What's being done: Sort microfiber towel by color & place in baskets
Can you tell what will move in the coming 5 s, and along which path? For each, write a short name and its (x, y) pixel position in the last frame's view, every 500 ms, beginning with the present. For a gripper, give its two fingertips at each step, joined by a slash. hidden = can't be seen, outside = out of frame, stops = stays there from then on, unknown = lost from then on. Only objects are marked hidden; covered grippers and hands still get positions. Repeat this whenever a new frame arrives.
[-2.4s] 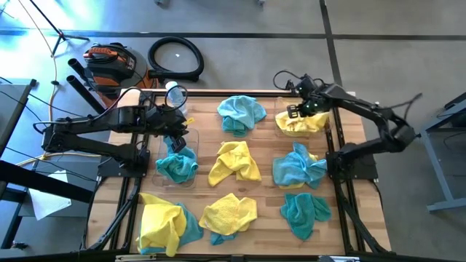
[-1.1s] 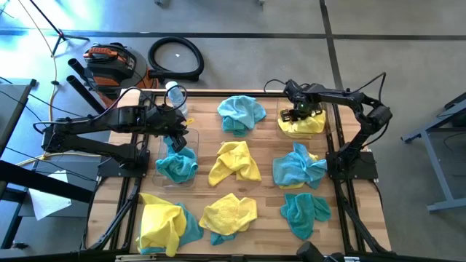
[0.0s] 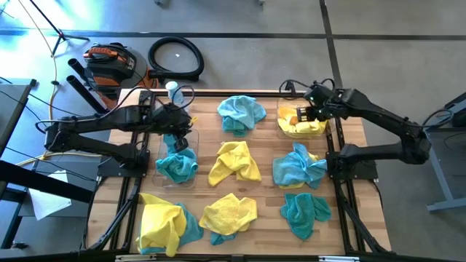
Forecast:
light blue towel: (242, 111) (242, 111) (242, 111) (241, 112) (239, 114) (233, 116) (210, 122) (192, 133) (182, 151) (173, 166) (174, 166)
robot's left gripper: (190, 127)/(191, 130) (218, 115)/(220, 118) (237, 114)/(240, 120) (237, 118)/(239, 121) (235, 114)/(235, 114) (221, 95)/(221, 95) (198, 98)/(198, 98) (171, 123)/(171, 123) (157, 163)/(157, 163) (167, 140)/(167, 140) (164, 156)/(164, 156)
robot's right gripper: (309, 116)/(315, 115) (310, 118)/(315, 116) (309, 115)/(313, 112) (309, 115)/(313, 112) (307, 114)/(312, 111) (304, 111)/(309, 108) (304, 111)/(308, 108) stops

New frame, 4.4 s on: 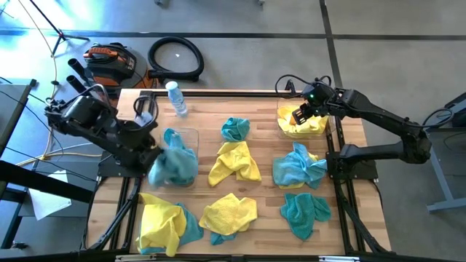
robot's left gripper: (164, 148)/(164, 148) (160, 157)/(160, 157) (176, 153)/(176, 153) (180, 156)/(180, 157) (180, 154)/(181, 158) (178, 144)/(179, 148) (173, 142)/(174, 146) (170, 143)/(171, 147) (170, 150)/(171, 154) stops
robot's right gripper: (301, 109)/(306, 106) (301, 109)/(306, 106) (301, 108)/(306, 106) (301, 108)/(306, 106) (301, 108)/(306, 106) (299, 109)/(304, 106) (281, 124)/(281, 124) (259, 167)/(259, 167) (253, 198)/(253, 198) (247, 213)/(247, 210) (240, 214)/(238, 205)

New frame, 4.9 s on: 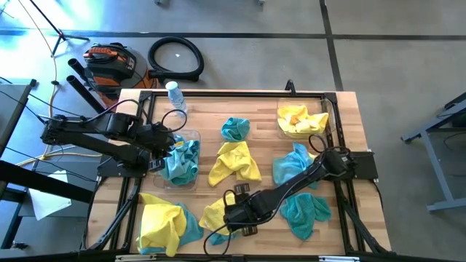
yellow towel: (226, 214) (224, 214) (224, 202) (231, 179) (266, 142) (295, 118) stops
robot's left gripper: (171, 151)/(171, 155) (171, 151)/(171, 155) (171, 150)/(171, 154) (171, 150)/(171, 154) (173, 150)/(173, 154) (176, 148)/(177, 152) (177, 143)/(178, 147) stops
robot's right gripper: (240, 213)/(239, 204) (239, 214)/(237, 207) (235, 205)/(235, 205) (240, 175)/(240, 175) (274, 135)/(274, 135) (304, 107)/(304, 107) (293, 88)/(293, 88) (307, 95)/(307, 95) (294, 111)/(294, 111) (290, 119)/(290, 119) (288, 118)/(288, 118)

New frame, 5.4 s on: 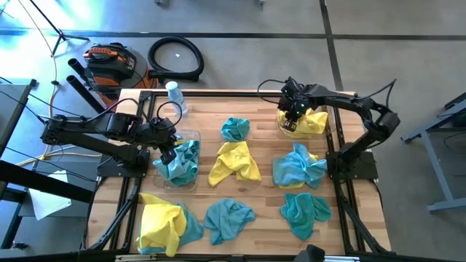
yellow towel: (162, 227) (162, 227) (162, 227) (162, 227) (162, 227) (162, 227) (162, 227) (162, 227) (163, 227) (166, 226) (173, 218)
robot's left gripper: (176, 142)/(178, 145) (176, 141)/(178, 145) (176, 140)/(178, 144) (176, 139)/(178, 143) (176, 151)/(179, 153) (169, 182)/(169, 182) (154, 200)/(154, 200) (160, 214)/(162, 215) (159, 218)/(164, 220) (158, 220)/(159, 220) (171, 208)/(171, 208)
robot's right gripper: (286, 119)/(286, 119) (285, 123)/(285, 122) (285, 121)/(287, 117) (294, 113)/(296, 110) (298, 115)/(298, 114) (290, 130)/(290, 130) (288, 138)/(288, 138) stops

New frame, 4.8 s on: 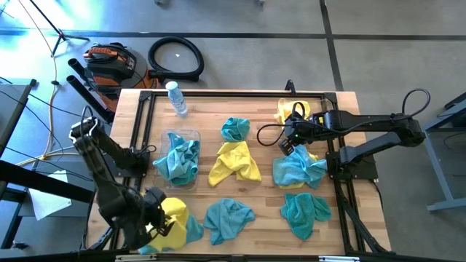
yellow towel: (168, 224) (180, 208) (200, 181) (224, 143) (226, 134) (236, 123) (257, 116) (299, 108) (303, 117) (305, 120) (305, 121)
robot's left gripper: (166, 216)/(166, 216) (178, 197)/(178, 197) (199, 170)/(199, 170) (223, 138)/(223, 138) (231, 122)/(231, 122) (235, 113)/(235, 114) (229, 111)/(230, 116) (217, 116)/(218, 121) (214, 120)/(216, 124) stops
robot's right gripper: (288, 137)/(288, 137) (272, 138)/(272, 138) (250, 136)/(252, 129) (229, 143)/(230, 129) (227, 133)/(228, 120) (231, 119)/(231, 117) (248, 109)/(249, 109) (311, 96)/(312, 96) (328, 104)/(328, 104) (315, 117)/(315, 117) (312, 122)/(314, 122)

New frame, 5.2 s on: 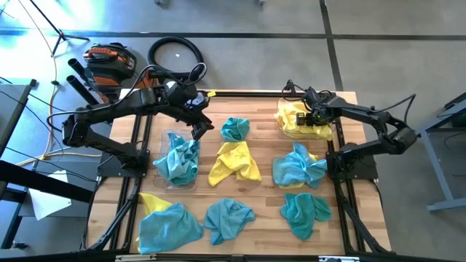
robot's left gripper: (211, 123)/(213, 127) (211, 124)/(213, 128) (211, 124)/(213, 128) (211, 124)/(213, 128) (211, 124)/(213, 128) (211, 124)/(213, 128) (211, 124)/(212, 129) (212, 123)/(212, 129) (213, 135)/(213, 139) (222, 162)/(222, 167) (226, 190)/(226, 195)
robot's right gripper: (311, 122)/(315, 122) (312, 116)/(320, 116) (321, 114)/(328, 114) (317, 115)/(318, 115) (316, 127)/(316, 127) (315, 120)/(317, 120) (314, 115)/(319, 115) (291, 128)/(291, 128) (282, 147)/(282, 147) (285, 165)/(285, 165) (290, 172)/(290, 172)

